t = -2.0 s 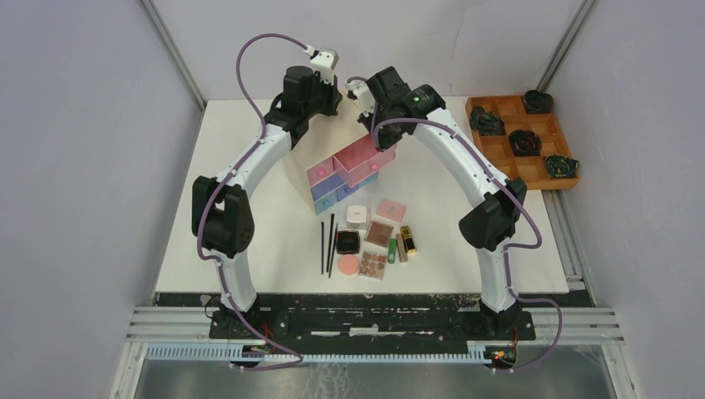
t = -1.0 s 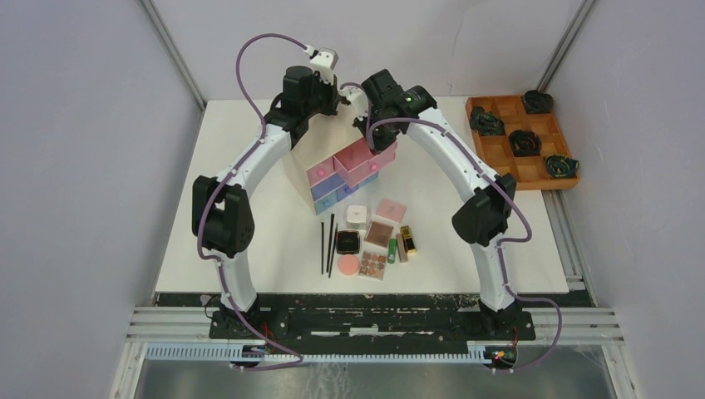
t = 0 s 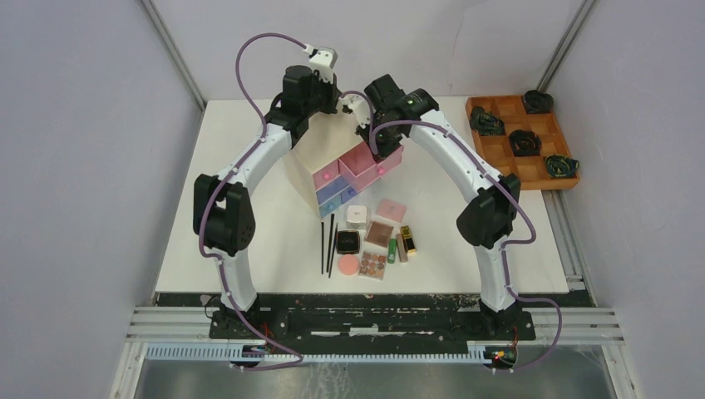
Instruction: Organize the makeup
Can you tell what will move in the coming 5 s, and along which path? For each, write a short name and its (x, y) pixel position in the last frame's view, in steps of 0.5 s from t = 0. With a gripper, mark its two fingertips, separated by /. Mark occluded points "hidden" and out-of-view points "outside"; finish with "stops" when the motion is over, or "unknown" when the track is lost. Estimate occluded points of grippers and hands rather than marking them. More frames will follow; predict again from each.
wide pink drawer: (370, 162) (370, 161) (369, 159) (372, 156) (374, 154) (376, 152) (376, 151) (376, 151) (376, 149) (379, 145) (381, 143)
small pink drawer: (325, 175) (325, 175) (326, 175) (329, 175) (332, 175) (335, 174) (336, 174) (336, 174) (337, 173) (342, 172) (346, 172)
robot's left gripper: (340, 102)/(340, 102) (339, 102)/(339, 102) (336, 101)/(336, 101) (330, 101)/(335, 102) (326, 101)/(335, 103) stops
robot's right gripper: (376, 159)/(376, 159) (381, 153)/(385, 149) (391, 138)/(414, 121) (405, 193)/(432, 180) (371, 220)/(396, 207) (341, 228)/(367, 220) (339, 216)/(367, 212) (348, 217)/(373, 214) (350, 215)/(369, 212) (355, 217)/(372, 214) (361, 215)/(378, 208)

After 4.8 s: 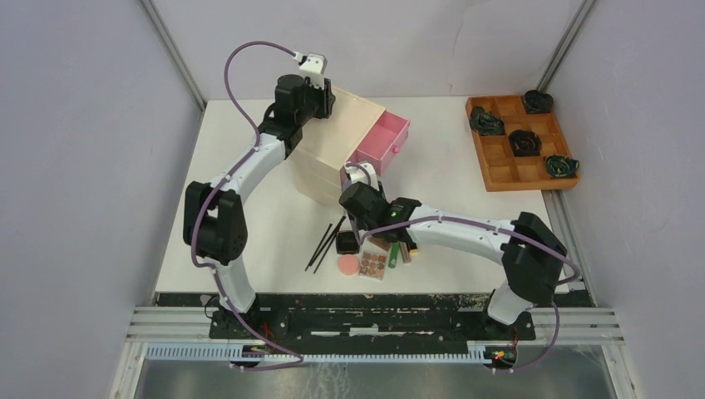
robot's right gripper: (356, 214)/(373, 208) (364, 176)/(383, 167) (368, 130)/(387, 123) (382, 125)/(400, 120) (384, 120)/(403, 118) (383, 120)/(402, 121) (381, 121)/(400, 122) (381, 122)/(400, 124) (377, 122)/(400, 126) (379, 114)/(406, 117) (385, 157)/(412, 152)

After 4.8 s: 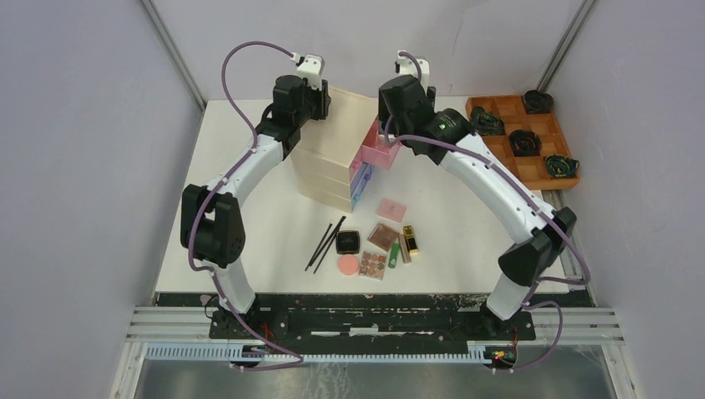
round peach puff: (348, 265) hidden hidden hidden hidden hidden hidden hidden hidden hidden (379, 145)
robot's right gripper: (387, 118)/(415, 118) (359, 232)/(379, 217) (340, 262)/(358, 247) (336, 274)/(356, 258) (337, 269)/(357, 253) (343, 266)/(356, 255) (346, 266)/(360, 253) (330, 183)/(349, 170) (361, 126)/(381, 119) (375, 135)/(394, 129) (372, 135)/(394, 127)

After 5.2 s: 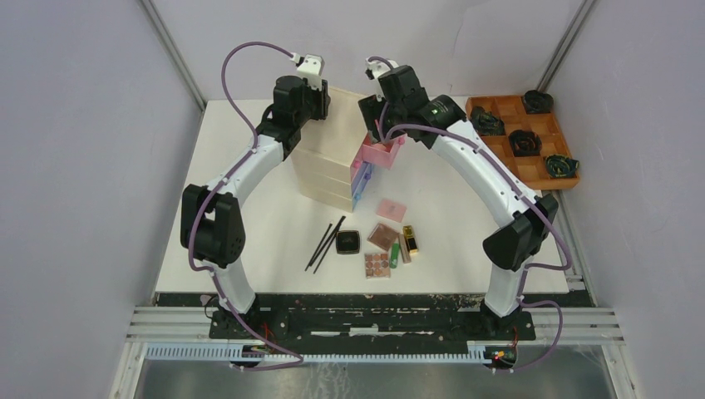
robot's right gripper: (372, 131)/(397, 121) (369, 152)/(395, 140) (355, 237)/(376, 219) (339, 247)/(361, 230) (334, 245)/(360, 230) (334, 242)/(361, 232) (341, 240)/(362, 232) (335, 199)/(358, 185) (358, 133)/(382, 122) (371, 125)/(395, 116) (370, 124)/(393, 113)

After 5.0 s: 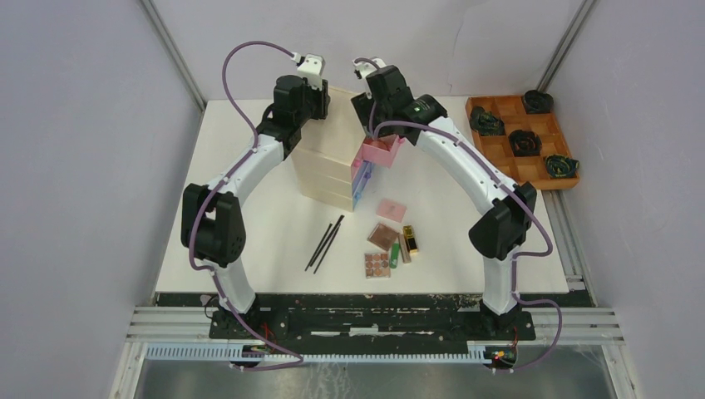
wide pink drawer: (387, 136) (386, 133) (384, 134) (384, 134) (384, 134) (384, 134) (379, 131) (370, 123) stops
small pink drawer: (357, 164) (357, 162) (356, 163) (356, 163) (356, 163) (356, 163) (356, 161) (357, 155) (359, 151) stops
white square jar: hidden hidden hidden hidden (387, 128) (386, 127) (382, 124) (376, 118) hidden hidden hidden
black square compact: hidden hidden hidden hidden (380, 138) (380, 138) (377, 135) (369, 127) (366, 122) hidden hidden
robot's right gripper: (370, 123)/(393, 112) (370, 121)/(392, 110) (372, 138)/(399, 120) (375, 137)/(403, 118) (401, 100)/(401, 99) (414, 130)/(414, 130) (401, 145)/(401, 145) (382, 135)/(382, 135) (369, 124)/(369, 124) (368, 124)/(368, 124) (379, 137)/(389, 132)

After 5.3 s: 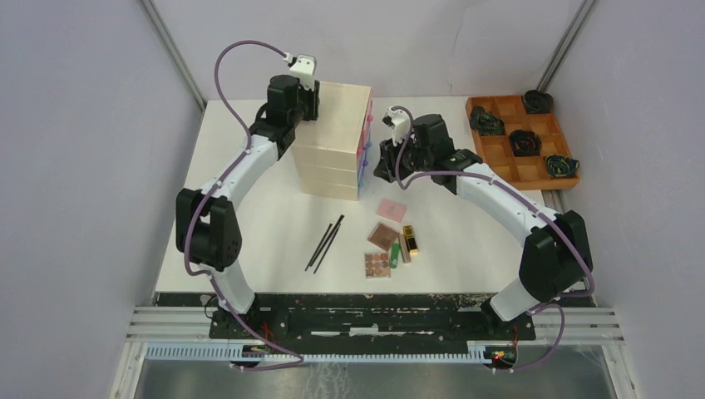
wide pink drawer: (367, 119) (366, 124) (366, 129) stops
small pink drawer: (360, 150) (352, 157) (343, 164) (336, 170) (336, 170) (336, 170) (336, 170) (339, 171) (344, 174) (350, 177) (354, 179)
robot's left gripper: (306, 101)/(318, 104) (300, 120)/(312, 122) (297, 123)/(309, 126) (293, 125)/(305, 128) (295, 125)/(298, 125) (297, 123)/(297, 123) (297, 122)/(297, 122) (298, 121)/(298, 121) stops
robot's right gripper: (374, 171)/(383, 166) (364, 163)/(372, 159) (355, 166)/(362, 162) (331, 189)/(337, 183) (345, 189)/(356, 177) (336, 181)/(348, 169) (335, 173)/(340, 169) (340, 174)/(344, 171) (354, 184)/(358, 180) (369, 190)/(373, 187) (376, 193)/(383, 187)

